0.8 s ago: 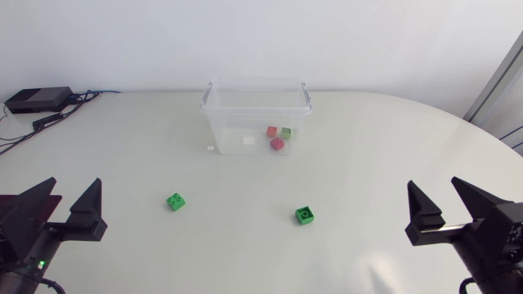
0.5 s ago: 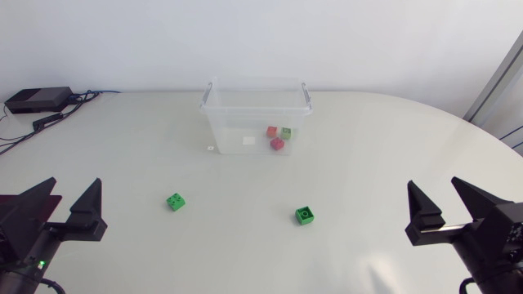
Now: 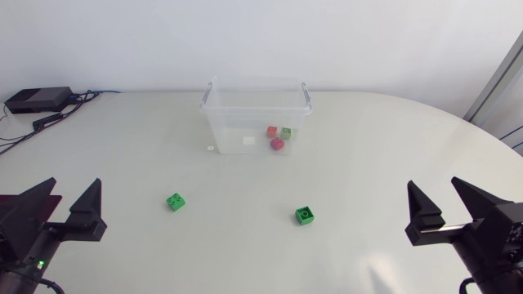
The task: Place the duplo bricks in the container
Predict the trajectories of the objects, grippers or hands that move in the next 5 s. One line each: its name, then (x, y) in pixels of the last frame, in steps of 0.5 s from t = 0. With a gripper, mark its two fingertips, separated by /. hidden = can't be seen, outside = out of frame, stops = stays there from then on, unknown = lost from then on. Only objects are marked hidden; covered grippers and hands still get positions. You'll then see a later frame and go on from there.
green duplo brick: (176, 202) (176, 202) (176, 202) (176, 202) (176, 202) (176, 202) (177, 203) (178, 188) (181, 138) (209, 89) (227, 96)
green duplo brick: (304, 216) (304, 216) (304, 216) (304, 216) (304, 216) (304, 216) (304, 216) hidden (305, 215) hidden (320, 127)
robot's left gripper: (59, 182)/(107, 184) (22, 149)/(76, 151) (73, 148)/(117, 154) (130, 170)/(160, 186) (153, 184)/(174, 203) (163, 194)/(180, 213) (173, 202)/(181, 212) (172, 192)/(179, 199) (175, 143)/(183, 149) (205, 83)/(215, 88) (222, 88)/(232, 92)
robot's right gripper: (403, 185)/(448, 182) (424, 161)/(475, 156) (405, 150)/(450, 146) (375, 152)/(415, 151) (336, 183)/(370, 176) (311, 200)/(342, 190) (301, 216)/(329, 204) (296, 224)/(322, 212) (296, 224)/(309, 217) (307, 199)/(318, 194) (314, 139)/(326, 135)

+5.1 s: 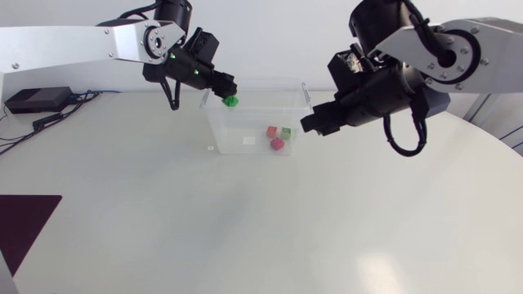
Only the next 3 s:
green duplo brick: (230, 100) (248, 135) (248, 134) (246, 133) stops
green duplo brick: (320, 127) (315, 81) hidden hidden (245, 139) stops
robot's left gripper: (222, 90)/(237, 96) (208, 94)/(233, 104) (161, 71)/(194, 83) (115, 74)/(153, 88) (82, 79)/(126, 94) (53, 101)/(104, 118) (39, 126)/(92, 141)
robot's right gripper: (314, 132)/(326, 128) (304, 84)/(316, 81) (284, 80)/(296, 78) (259, 92)/(276, 88) (271, 89)/(303, 81) (335, 92)/(374, 82) (398, 115)/(447, 105)

